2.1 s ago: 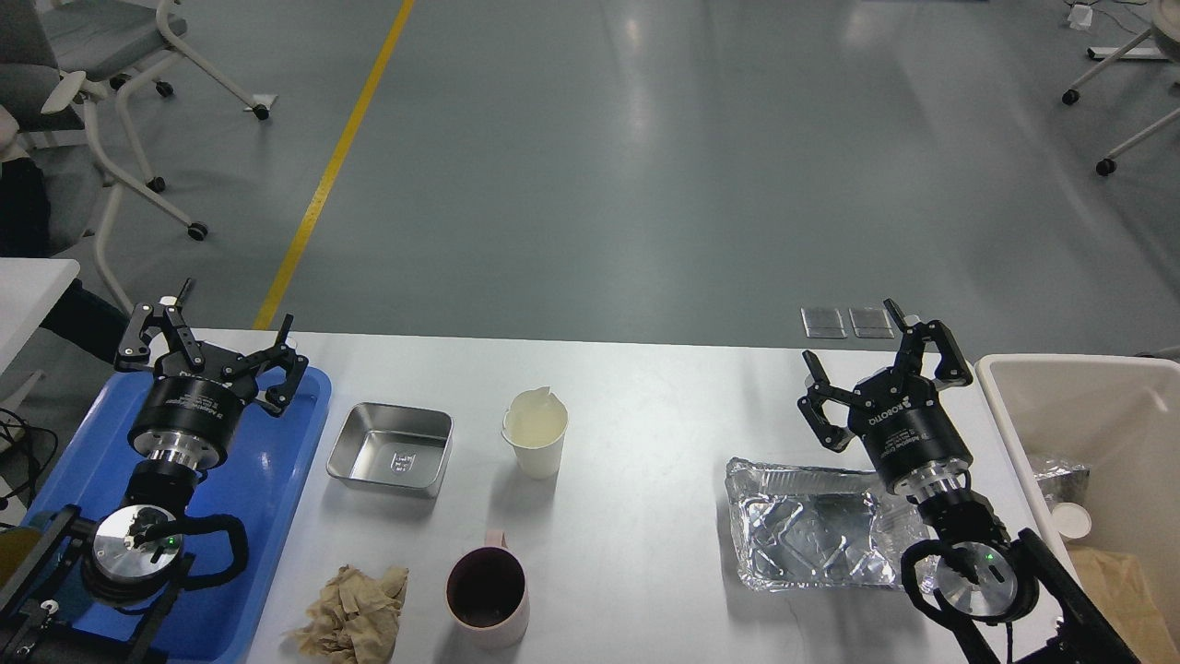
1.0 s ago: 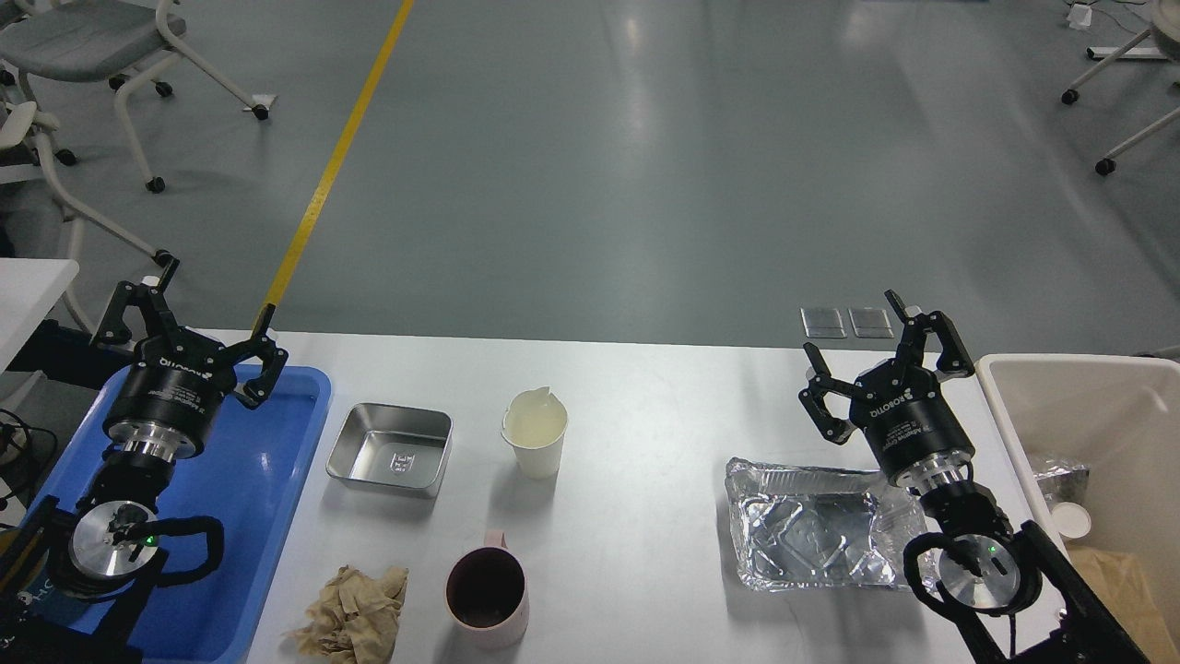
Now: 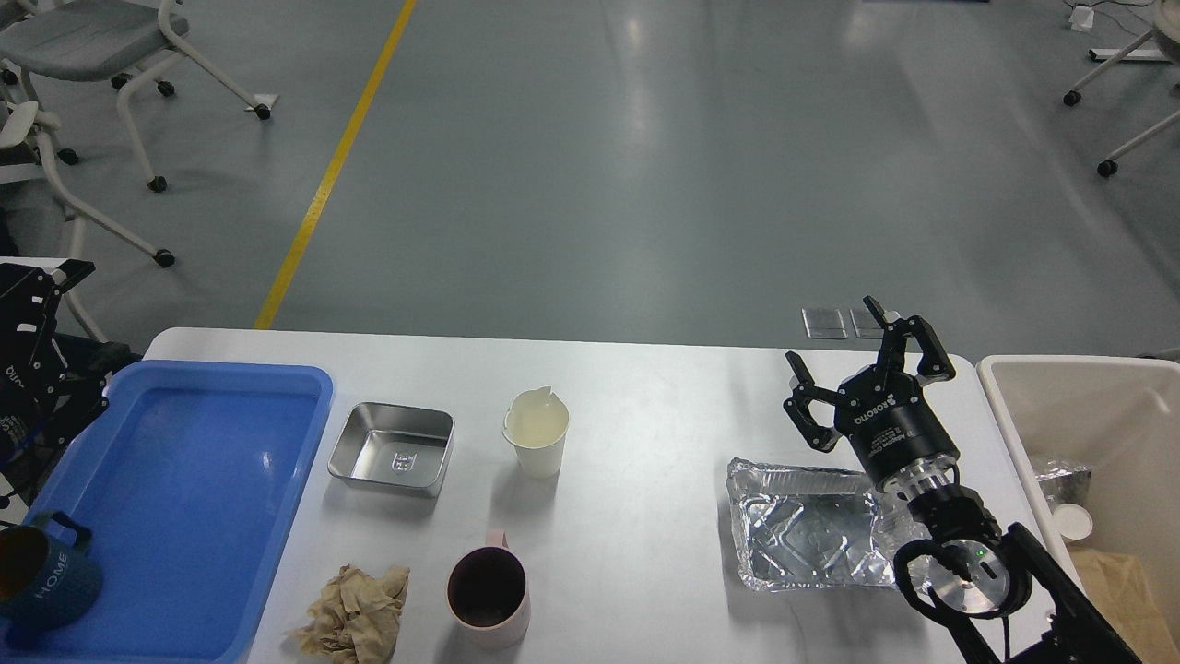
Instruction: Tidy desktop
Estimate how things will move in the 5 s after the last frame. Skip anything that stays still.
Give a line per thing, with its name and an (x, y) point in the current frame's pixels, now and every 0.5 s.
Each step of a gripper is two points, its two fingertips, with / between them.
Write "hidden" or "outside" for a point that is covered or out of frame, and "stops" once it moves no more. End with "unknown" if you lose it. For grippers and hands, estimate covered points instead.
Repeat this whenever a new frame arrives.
pink mug: (487, 592) (487, 592) (487, 592) (487, 592) (487, 592) (487, 592) (487, 592) (488, 595) (498, 611) (483, 599) (388, 516)
robot's left gripper: (91, 264)/(119, 339) (87, 350)/(59, 417) (108, 330)/(77, 387) (218, 403)/(172, 439) (367, 461)/(315, 475) (457, 531)/(407, 530) (459, 563)/(413, 556) (471, 581)/(445, 578) (467, 589)/(463, 588) (451, 579)/(451, 579) (356, 469)/(356, 469)

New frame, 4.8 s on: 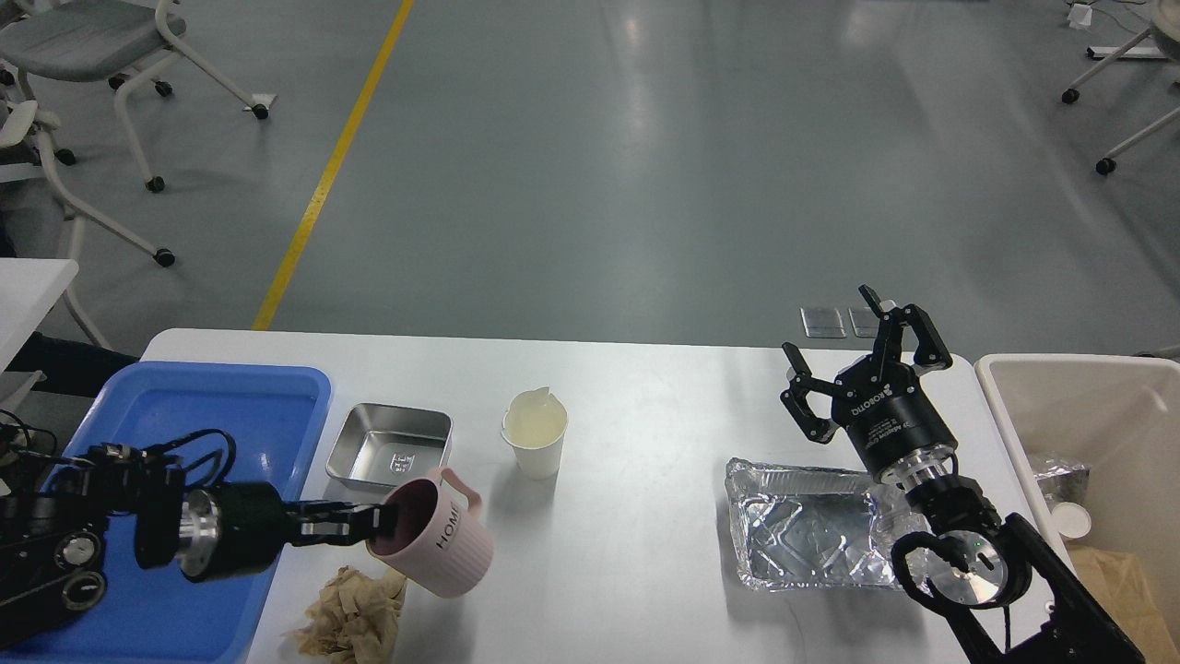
pink mug: (431, 533) (312, 485) (215, 478) (176, 524) (156, 562) (162, 575) (157, 580) stops
robot's left gripper: (403, 512)/(403, 512) (272, 432)/(271, 432) (163, 472)/(162, 472) (112, 544)/(111, 545) (109, 555)/(108, 555) (112, 568)/(110, 568) (130, 561)/(74, 574) (161, 532)/(93, 550) (158, 384)/(93, 398) (214, 342)/(154, 352) (117, 318)/(57, 347)

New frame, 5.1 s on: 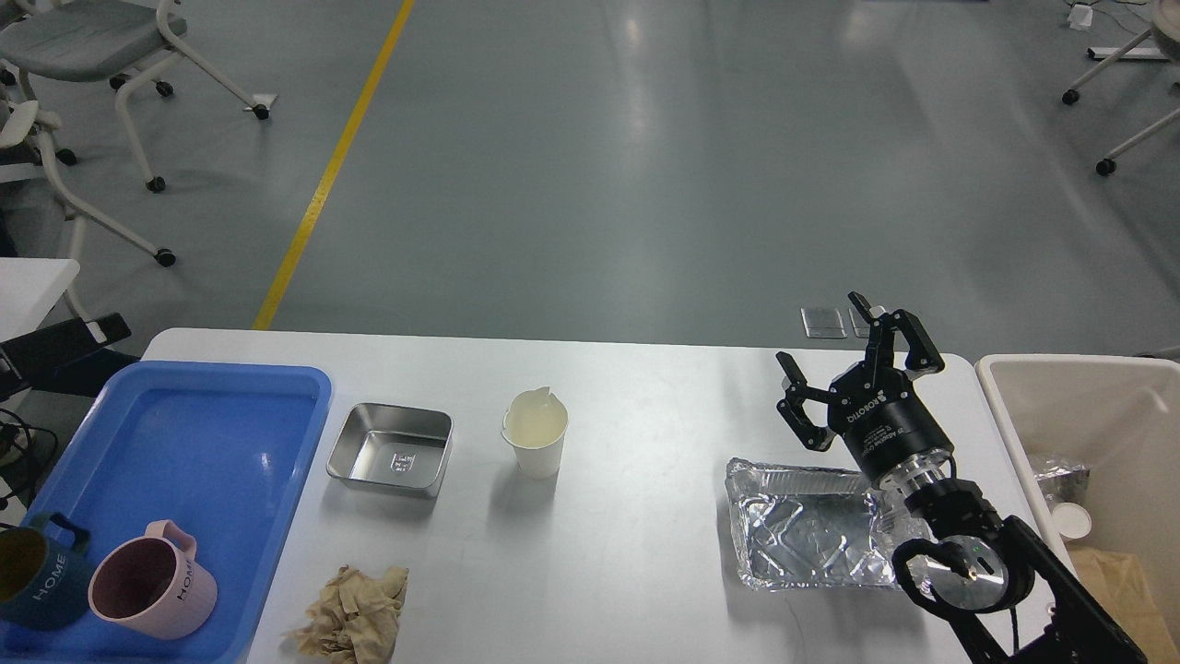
small stainless steel container: (391, 448) (391, 448) (391, 448) (391, 448) (391, 448) (391, 448) (391, 448) (405, 448) (415, 442) (365, 389) (193, 371)
robot's left gripper: (133, 320)/(75, 350) (225, 332)/(175, 363) (299, 386)/(247, 409) (304, 406)/(253, 419) (328, 417)/(276, 429) (360, 430)/(309, 438) (364, 453)/(325, 455) (360, 452)/(351, 452) (363, 447)/(363, 447) (309, 392)/(307, 392) (140, 381)/(138, 381)

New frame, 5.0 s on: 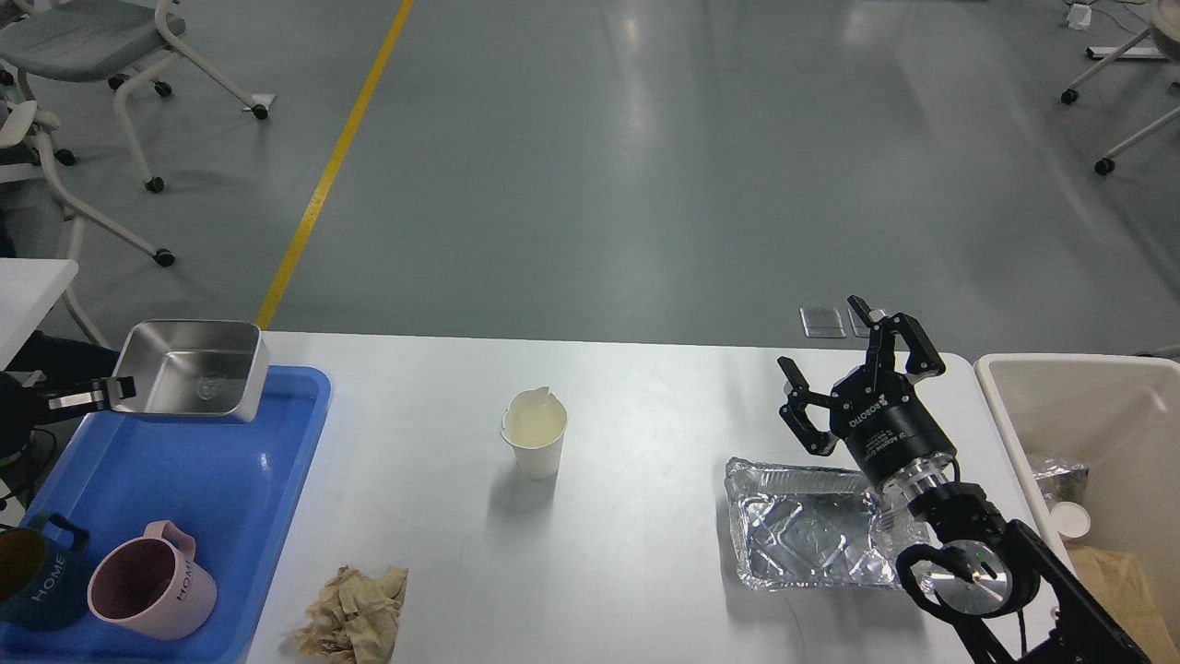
small stainless steel container: (188, 371) (168, 380) (169, 411) (206, 428) (212, 444) (225, 451) stops
robot's left gripper: (134, 381)/(132, 381) (105, 393)/(102, 394) (116, 424)/(112, 425) (158, 443)/(154, 444) (159, 456)/(145, 459) (193, 437)/(131, 452) (209, 384)/(150, 402) (209, 222)/(181, 273) (199, 209)/(228, 277) (149, 251)/(219, 306) (158, 317)/(233, 366)

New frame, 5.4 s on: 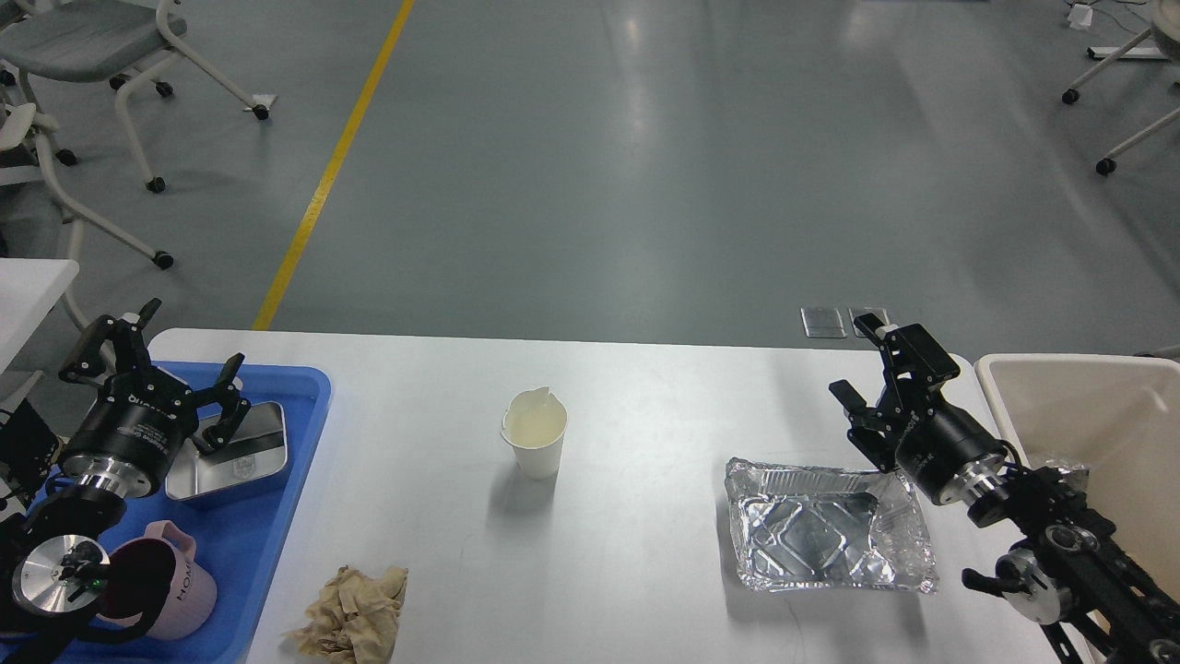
robot's left gripper: (164, 302)/(238, 352) (171, 299)/(243, 350) (188, 297)/(259, 347) (197, 304)/(267, 355) (198, 312)/(267, 362) (197, 318)/(265, 369) (193, 328)/(260, 378) stops
robot's right gripper: (857, 310)/(835, 370) (853, 306)/(859, 354) (954, 412)/(1012, 425) (1072, 424)/(1152, 417) (1081, 443)/(1166, 429) (973, 506)/(1044, 493) (917, 507)/(981, 508) (890, 517)/(953, 517) (870, 535)/(928, 535) (883, 540)/(893, 540) (893, 552)/(893, 552)

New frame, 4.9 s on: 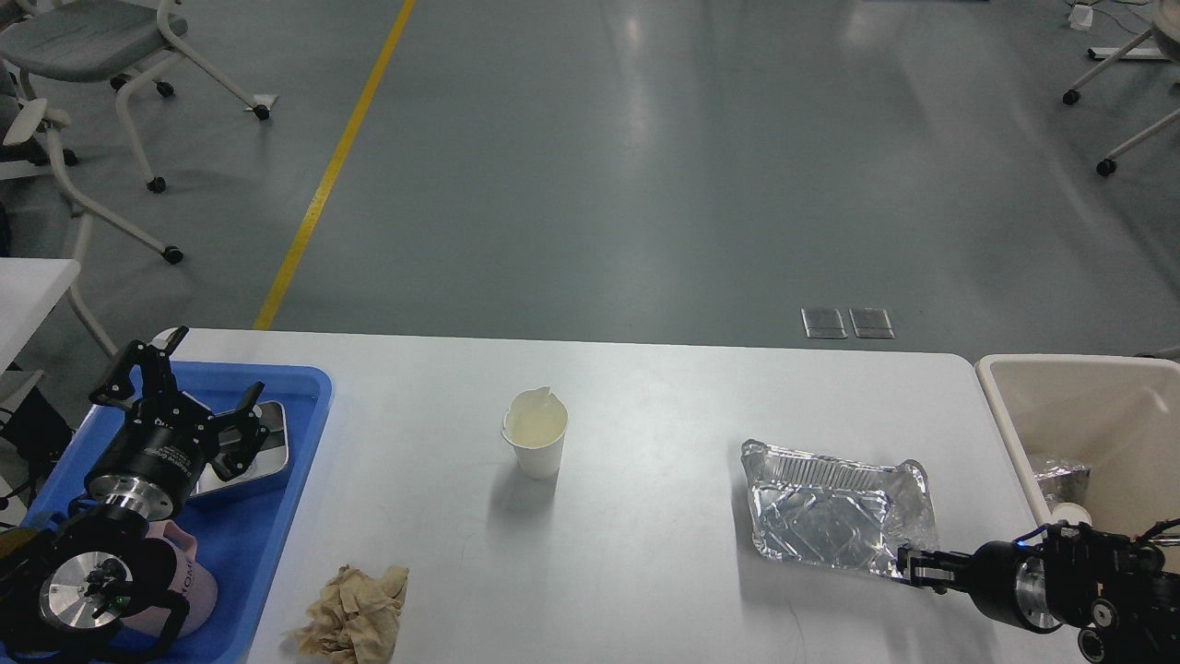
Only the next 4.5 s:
aluminium foil tray: (837, 513) (828, 504) (887, 479) (909, 443) (838, 426) (756, 414) (730, 405) (706, 397) (688, 397) (684, 403)
robot's left gripper: (191, 332)/(258, 382) (189, 333)/(257, 383) (193, 333)/(260, 383) (193, 331)/(260, 381) (194, 333)/(259, 385) (194, 332)/(255, 386) (202, 332)/(264, 385) (240, 332)/(290, 394) (135, 307)/(171, 380) outside
robot's right gripper: (894, 551)/(894, 551) (876, 539)/(876, 539) (938, 513)/(938, 513) (1001, 477)/(1001, 477) (883, 463)/(883, 463) (815, 429)/(815, 429) (775, 403)/(775, 403) (757, 404)/(757, 404) (755, 411)/(755, 411) (750, 415)/(750, 415)

